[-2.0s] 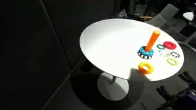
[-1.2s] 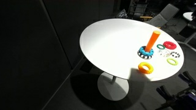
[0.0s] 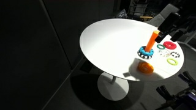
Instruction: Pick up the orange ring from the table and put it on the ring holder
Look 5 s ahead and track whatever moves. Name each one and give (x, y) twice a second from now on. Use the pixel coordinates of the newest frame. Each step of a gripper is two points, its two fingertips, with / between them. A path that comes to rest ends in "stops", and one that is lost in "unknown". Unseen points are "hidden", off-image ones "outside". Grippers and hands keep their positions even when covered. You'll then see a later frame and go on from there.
gripper: (172, 41)/(157, 42) (168, 44)/(154, 45) (168, 46)/(154, 47) (168, 47)/(153, 48) (166, 50)/(152, 52) (163, 54)/(150, 55) (162, 57)/(150, 59) (162, 60)/(151, 62) (161, 62)/(150, 65) (159, 64)/(150, 67) (157, 65)/(150, 67)

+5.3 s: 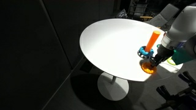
orange ring: (149, 68) (148, 66) (147, 62) (148, 53) (147, 41) (147, 29) (151, 26) (155, 24) (155, 29) (155, 30) (156, 31)
gripper: (155, 66)/(152, 66) (153, 65)/(152, 65) (152, 60)/(151, 60) (153, 52)/(152, 52) (153, 40)/(151, 40) (152, 28)/(151, 28) (156, 23)/(155, 23) (160, 24)/(159, 24) (161, 28)/(160, 28) (161, 30)/(160, 30) (162, 30)/(161, 30)

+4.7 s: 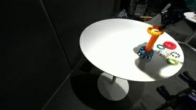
orange ring: (156, 31) (157, 31) (158, 31) (159, 31) (160, 30) (160, 28) (161, 30) (162, 31) (154, 43) (150, 48) (150, 48)
gripper: (161, 30)/(160, 30) (162, 30)/(161, 30) (164, 31)/(162, 31) (165, 31)/(164, 31) (166, 31)/(165, 30) (165, 28)/(164, 28) (166, 30)/(165, 30) (167, 31)/(166, 31) (170, 32)/(165, 31) (176, 32)/(162, 29) (183, 32)/(168, 30)

